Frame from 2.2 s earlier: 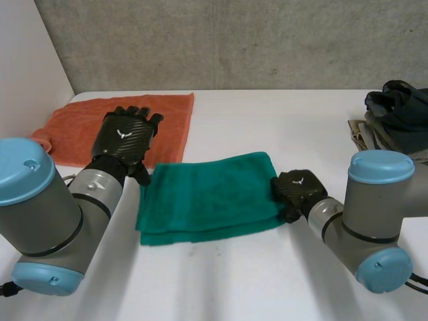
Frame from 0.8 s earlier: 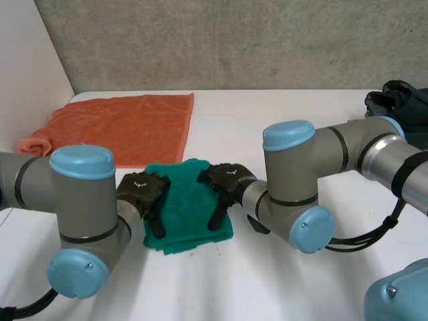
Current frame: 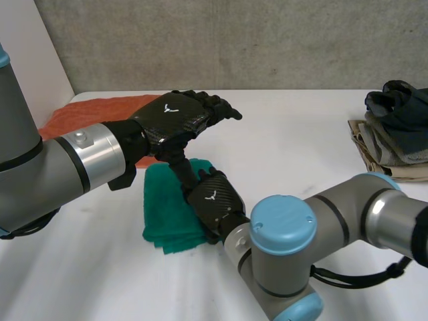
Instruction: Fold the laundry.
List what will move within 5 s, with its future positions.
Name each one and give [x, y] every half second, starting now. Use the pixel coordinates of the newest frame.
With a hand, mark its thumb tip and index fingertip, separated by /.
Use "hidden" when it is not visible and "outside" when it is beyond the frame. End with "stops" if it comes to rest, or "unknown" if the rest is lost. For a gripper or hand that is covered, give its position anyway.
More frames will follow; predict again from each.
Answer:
green towel: [186, 206] [185, 205] [186, 196] [187, 187] [297, 129] [411, 69] [411, 91] [409, 94] stops
left black robot hand: [193, 185]/[240, 117] [192, 185]/[241, 118] [189, 181]/[237, 115] [185, 177]/[234, 112] [180, 169]/[225, 99] [174, 163]/[217, 90] [176, 165]/[218, 93] [175, 161]/[216, 87] [171, 160]/[205, 96] [164, 164]/[188, 117] [157, 168]/[172, 139]
right black robot hand: [211, 241]/[187, 193] [207, 235]/[183, 192] [205, 219]/[186, 185] [204, 203]/[189, 178] outside outside outside outside outside outside [296, 231]/[277, 172]

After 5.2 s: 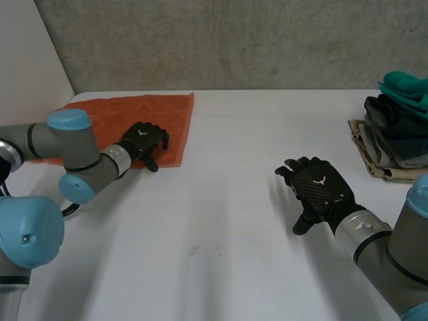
orange towel: [116, 131] [116, 130] [115, 127] [186, 162] [215, 184] [214, 184] [210, 180] [206, 175] stops
left black robot hand: [154, 169]/[165, 147] [149, 160]/[157, 142] [144, 145]/[151, 129] [284, 183]/[302, 134] [207, 167]/[226, 105] [160, 171]/[176, 118] [136, 185]/[149, 145] [112, 199]/[122, 172] [97, 206]/[112, 175] [84, 213]/[106, 173] [89, 200]/[105, 168]
right black robot hand: [296, 231]/[277, 172] [296, 233]/[276, 174] [297, 234]/[277, 175] [346, 201]/[342, 144] [343, 218]/[330, 161] [344, 217]/[329, 169] [350, 208]/[337, 170] [356, 198]/[345, 172] [356, 199]/[346, 175] [355, 203]/[345, 179] [355, 205]/[344, 180]

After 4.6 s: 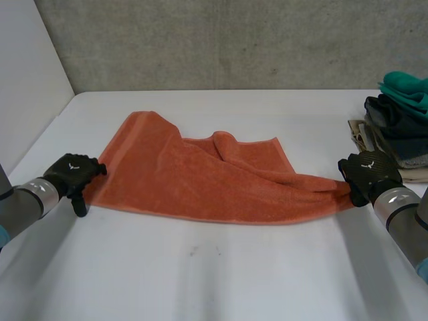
orange towel: [206, 178] [206, 178] [206, 177] [207, 177] [214, 178] [214, 177] [216, 178] [218, 166] [216, 103] [213, 41] [223, 145]
left black robot hand: [82, 214]/[105, 173] [90, 197]/[105, 167] [97, 184]/[104, 163] [90, 189]/[100, 161] [81, 201]/[102, 150] [92, 209]/[108, 176] [98, 199]/[110, 172] [96, 176]/[105, 160] [75, 115]/[84, 102] [55, 54]/[62, 44] [80, 164]/[89, 143]
right black robot hand: [355, 203]/[344, 179] [355, 205]/[344, 180] [356, 206]/[345, 181] [362, 200]/[350, 176] [378, 195]/[362, 169] [372, 198]/[359, 173] [371, 202]/[357, 176] [372, 189]/[359, 164] [376, 116]/[366, 95] [379, 44]/[373, 27] [375, 167]/[357, 143]

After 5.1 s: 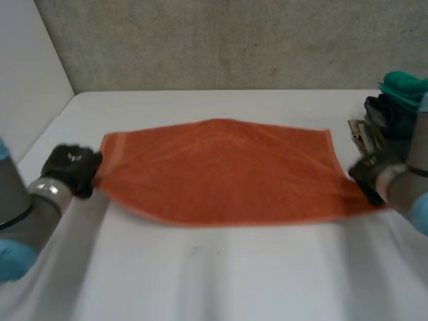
orange towel: [226, 174] [224, 197] [221, 186] [221, 185] [222, 185] [210, 186] [190, 188] [171, 190] [194, 192] [250, 199] [237, 197]
left black robot hand: [87, 195]/[96, 171] [87, 193]/[100, 171] [96, 178]/[104, 158] [99, 188]/[111, 154] [102, 199]/[118, 151] [97, 196]/[111, 140] [86, 184]/[96, 124] [76, 172]/[82, 108] [120, 187]/[132, 126] [139, 190]/[155, 128] [159, 180]/[173, 114]
right black robot hand: [373, 202]/[352, 175] [379, 193]/[361, 169] [340, 153]/[332, 132] [347, 170]/[336, 147] [354, 187]/[340, 162] [314, 189]/[293, 156] [243, 182]/[213, 135] [171, 174]/[133, 115] [249, 196]/[229, 157] [307, 215]/[288, 183] [226, 219]/[201, 180]

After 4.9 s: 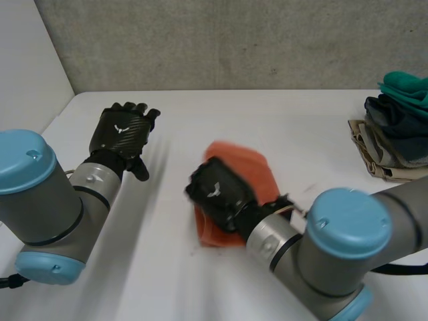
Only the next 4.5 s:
green towel: [409, 94] [409, 94] [409, 94] [409, 94] [409, 94] [409, 94] [409, 94] [409, 94] [409, 101] [408, 109]
orange towel: [237, 195] [234, 204] [235, 205] [234, 205] [233, 202] [230, 187] [252, 119] [403, 12] [407, 48] [411, 84]
left black robot hand: [144, 179]/[158, 112] [218, 187]/[231, 122] [206, 231]/[215, 173] [202, 169]/[234, 100] [207, 180]/[248, 111] [207, 182]/[247, 114] [195, 165]/[231, 92] [195, 160]/[230, 86] [197, 164]/[231, 90] [198, 167]/[233, 94]
right black robot hand: [217, 225]/[189, 192] [263, 192]/[250, 130] [271, 224]/[262, 171] [270, 223]/[247, 161] [244, 247]/[220, 193] [235, 220]/[216, 184] [269, 121]/[248, 82] outside outside outside

